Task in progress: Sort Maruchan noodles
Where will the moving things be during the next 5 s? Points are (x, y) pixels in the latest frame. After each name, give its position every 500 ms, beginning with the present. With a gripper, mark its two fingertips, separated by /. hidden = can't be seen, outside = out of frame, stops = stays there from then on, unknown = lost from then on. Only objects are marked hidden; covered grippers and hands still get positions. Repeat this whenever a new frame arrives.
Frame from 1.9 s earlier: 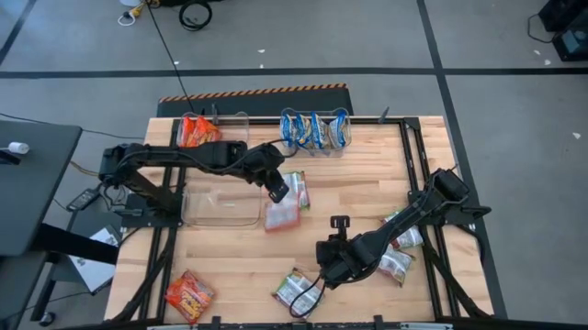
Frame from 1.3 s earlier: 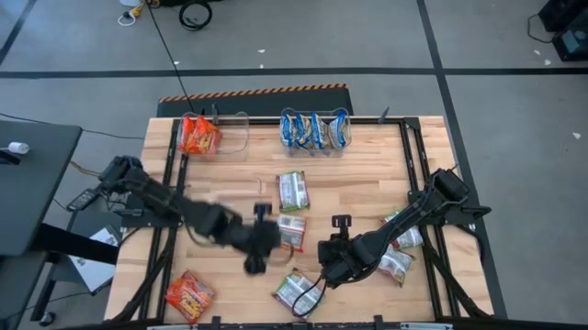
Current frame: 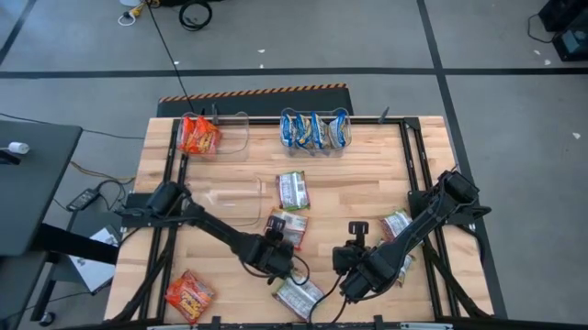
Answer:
orange noodle packet: (287, 229) (290, 228) (278, 158) (235, 127) (229, 131) (222, 135) (218, 137) stops
robot's left gripper: (279, 235)/(277, 241) (285, 229)/(285, 229) (267, 168)/(267, 168) (233, 128)/(234, 129) (222, 121)/(222, 121) (222, 134)/(222, 134) (222, 134)/(222, 134) (202, 143)/(202, 143) (202, 142)/(203, 142) (200, 140)/(205, 141) (218, 158)/(222, 160)
robot's right gripper: (345, 246)/(345, 245) (346, 243)/(346, 242) (341, 238)/(341, 238) (335, 226)/(336, 226) (333, 199)/(333, 198) (325, 192)/(325, 192) (319, 193)/(320, 192) (319, 196)/(319, 195) (322, 195)/(323, 194) (335, 180)/(335, 179) (336, 168)/(336, 167)

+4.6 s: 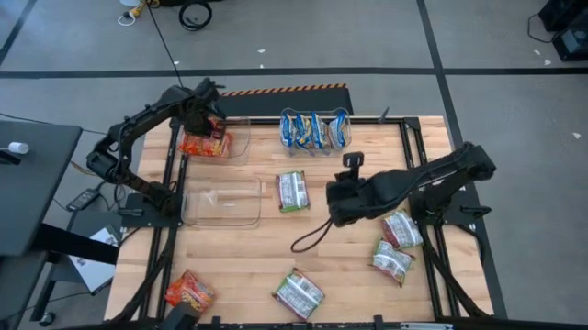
orange noodle packet: (189, 296) (189, 296) (189, 296) hidden hidden hidden hidden (217, 271) stops
robot's left gripper: (201, 137)/(207, 138) (219, 171)/(223, 173) (211, 247)/(214, 251) (190, 304)/(193, 310) (183, 290)/(187, 295) (180, 282)/(182, 285) (239, 272)/(242, 274) (219, 255)/(221, 259) (198, 255)/(204, 262) (203, 261)/(208, 268) (208, 265)/(210, 268)
robot's right gripper: (336, 175)/(336, 175) (336, 170)/(337, 169) (330, 183)/(330, 182) (329, 191)/(329, 190) (337, 211)/(337, 210) (353, 225)/(353, 225) (352, 220)/(352, 219) (345, 212)/(345, 211) (344, 211)/(344, 210) (343, 207)/(343, 207) (343, 206)/(343, 206)

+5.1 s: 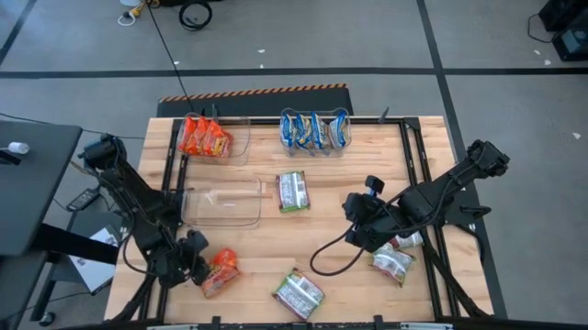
orange noodle packet: (219, 272) (232, 216) (245, 160) (242, 132) (229, 124) (229, 123) (236, 128) (238, 132) (239, 136) stops
robot's left gripper: (208, 268)/(208, 268) (226, 276)/(226, 276) (246, 173)/(246, 173) (225, 116)/(226, 116) (214, 119)/(214, 119) (216, 120)/(217, 120) (224, 130)/(225, 130) (220, 137)/(221, 138) (229, 138)/(230, 138) (231, 145)/(236, 147) (248, 156)/(253, 160)
robot's right gripper: (343, 206)/(343, 205) (350, 205)/(350, 204) (355, 205)/(355, 204) (363, 207)/(363, 206) (358, 186)/(358, 185) (358, 187)/(358, 186) (359, 195)/(360, 194) stops

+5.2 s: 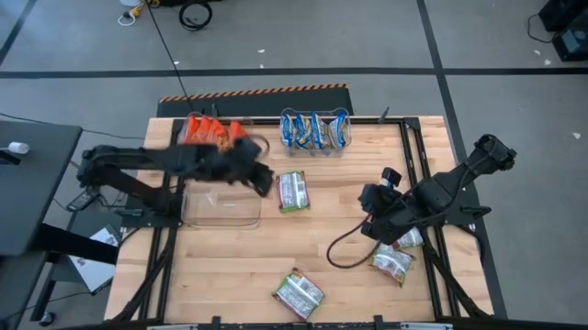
pink and green noodle packet: (292, 192) (292, 192) (292, 192) (292, 192) (292, 191) (293, 193) (294, 180) (272, 191) (249, 202) (227, 214) (240, 215)
robot's left gripper: (268, 167)/(274, 171) (310, 188)/(316, 193) (302, 181)/(312, 187) (301, 181)/(311, 188) (299, 188)/(308, 194) (304, 193)/(304, 193) (296, 176)/(296, 176) (252, 196)/(252, 196) (229, 203)/(229, 203) (217, 213)/(216, 213) (235, 219)/(235, 219)
robot's right gripper: (359, 199)/(359, 198) (375, 207)/(375, 207) (375, 206)/(375, 206) (371, 198)/(372, 197) (370, 198)/(370, 198) (370, 201)/(371, 200) (369, 209)/(369, 208) (329, 221)/(330, 220) (272, 235)/(275, 226) (253, 233)/(257, 209) (256, 241)/(252, 207)

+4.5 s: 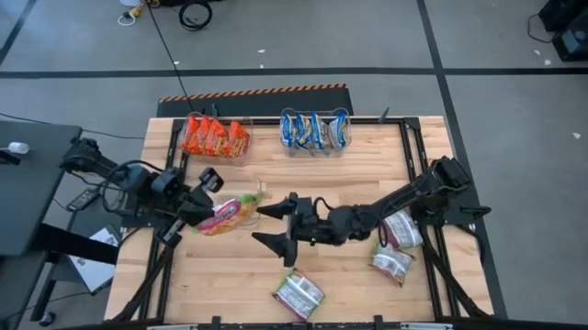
pink and green noodle packet: (227, 214) (240, 215) (252, 216) (263, 216) (300, 230) (319, 238) (313, 238) (310, 238) (299, 212) (296, 194) (304, 194)
robot's left gripper: (217, 213)/(216, 213) (235, 219)/(235, 219) (253, 208)/(252, 208) (257, 205)/(256, 207) (262, 202)/(259, 216) (296, 224)/(295, 241) (311, 234)/(308, 252) (308, 239)/(308, 243) (294, 199)/(293, 204) (289, 195)/(288, 201) (302, 199)/(301, 205)
robot's right gripper: (253, 233)/(257, 209) (256, 241)/(252, 207) (261, 237)/(256, 211) (260, 225)/(258, 215) (322, 230)/(322, 223) (325, 248)/(325, 241) (312, 248)/(311, 241) (319, 242)/(319, 231) (336, 224)/(340, 207) (305, 224)/(306, 193) (302, 214)/(301, 193)

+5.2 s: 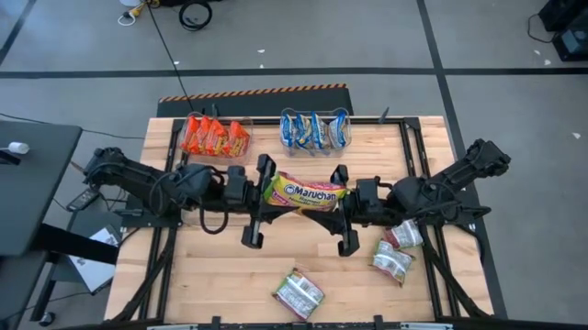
pink and green noodle packet: (305, 193) (301, 205) (297, 228) (294, 229) hidden hidden hidden hidden hidden (195, 207) (195, 207)
robot's left gripper: (301, 198)/(301, 204) (283, 200)/(278, 219) (292, 218)/(291, 238) (298, 228)/(298, 240) (268, 215)/(270, 222) (203, 195)/(210, 197) (197, 202)/(203, 202) (201, 201)/(207, 201) (201, 203)/(207, 202) (196, 211)/(206, 212) (181, 206)/(195, 209)
robot's right gripper: (302, 210)/(301, 197) (303, 218)/(303, 205) (307, 238)/(307, 228) (304, 240)/(303, 228) (312, 225)/(313, 210) (322, 219)/(323, 204) (316, 233)/(317, 218) (315, 233)/(316, 219) (316, 234)/(317, 220) stops

